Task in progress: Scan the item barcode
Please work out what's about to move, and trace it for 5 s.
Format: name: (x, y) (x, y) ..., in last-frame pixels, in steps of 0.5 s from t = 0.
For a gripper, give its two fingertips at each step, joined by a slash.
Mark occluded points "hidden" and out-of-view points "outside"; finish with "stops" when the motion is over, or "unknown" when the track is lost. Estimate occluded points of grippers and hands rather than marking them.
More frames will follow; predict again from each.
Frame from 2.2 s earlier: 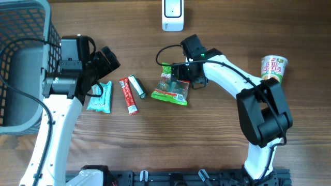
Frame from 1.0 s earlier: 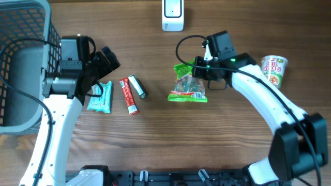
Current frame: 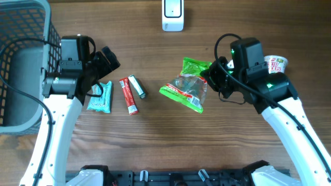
green snack bag: (189, 85) (184, 87) (184, 82) (181, 48) (170, 11) (161, 2) (159, 1) hidden (159, 3) (155, 7) (166, 11)
robot's right gripper: (202, 74)/(202, 75) (195, 78)/(196, 79) (192, 69)/(193, 69) (190, 26)/(191, 26) outside outside outside outside outside outside outside

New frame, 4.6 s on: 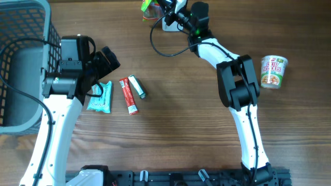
green snack bag: (154, 8) (169, 12) (198, 34) (233, 68) (240, 75) (240, 75) (251, 75) stops
cup noodles: (273, 72) (273, 72) (273, 72) (273, 72) (273, 72) (273, 72) (279, 72) stops
robot's right gripper: outside outside (205, 23)/(206, 23) (233, 58)/(234, 58) (227, 58)/(250, 56) (219, 66)/(223, 66) (227, 77)/(235, 78) (178, 70)/(190, 68) (152, 78)/(165, 73) (136, 91)/(152, 83) (136, 94)/(148, 88)

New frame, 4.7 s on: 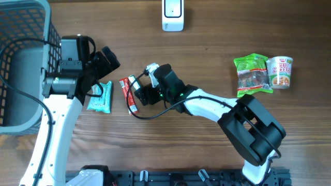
small green and white gum pack: (138, 86) (140, 86) (142, 85) (156, 86) (168, 88) (171, 88) (170, 88) (169, 89) (168, 89) (169, 89) (172, 87)
robot's right gripper: (135, 93)/(150, 86) (135, 96)/(146, 89) (139, 94)/(145, 91) (156, 87)/(161, 85) (169, 93)/(174, 92) (172, 96)/(178, 94) (170, 93)/(177, 91) (165, 89)/(172, 86) (166, 96)/(167, 96) (162, 100)/(162, 99) (169, 97)/(169, 97)

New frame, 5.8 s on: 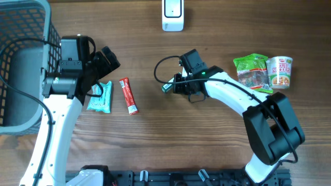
small green and white gum pack: (172, 83) (172, 85) (172, 85) (172, 84) (172, 84) (172, 84) (172, 84) (171, 83) (162, 82) (153, 83) (164, 66)
robot's right gripper: (175, 88)/(175, 88) (163, 92)/(164, 92) (165, 93)/(165, 93) (160, 85)/(163, 85) (180, 81)/(191, 71) (174, 90)/(179, 75) (176, 90)/(178, 83) (176, 86)/(177, 82) (164, 85)/(165, 83) (157, 86)/(158, 86) (172, 73)/(173, 74)

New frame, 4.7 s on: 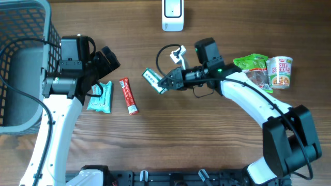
small green and white gum pack: (155, 81) (171, 56) (155, 17) (164, 1) (174, 5) (173, 10) (172, 8) (169, 9) (171, 8) (175, 3) (187, 17)
robot's right gripper: (159, 84)/(161, 84) (174, 59)/(176, 59) (166, 13)/(168, 13) outside (176, 8)/(176, 10) (175, 17)/(175, 19) (176, 12)/(175, 14) (169, 15)/(169, 17) (175, 12)/(174, 14) (175, 7)/(174, 10) (183, 10)/(184, 12)

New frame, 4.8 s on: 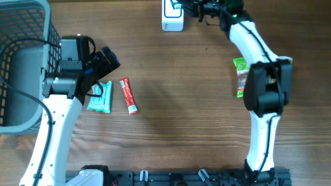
small green and white gum pack: (175, 1) (205, 42) (224, 76) (225, 86) stops
robot's left gripper: (90, 71)/(113, 56) (90, 71)/(113, 56) (90, 71)/(113, 56) (90, 71)/(113, 56) (90, 71)/(113, 56) (91, 71)/(114, 56) (70, 78)/(91, 59) (69, 79)/(89, 59) (72, 78)/(92, 59) stops
robot's right gripper: (176, 2)/(177, 4) (209, 42)/(213, 43) (226, 75)/(231, 75) (222, 75)/(239, 76) (185, 71)/(200, 73) (152, 90)/(163, 89) (143, 94)/(150, 92) (128, 104)/(135, 101) (125, 108)/(133, 103) (126, 107)/(129, 105) (146, 92)/(147, 92)

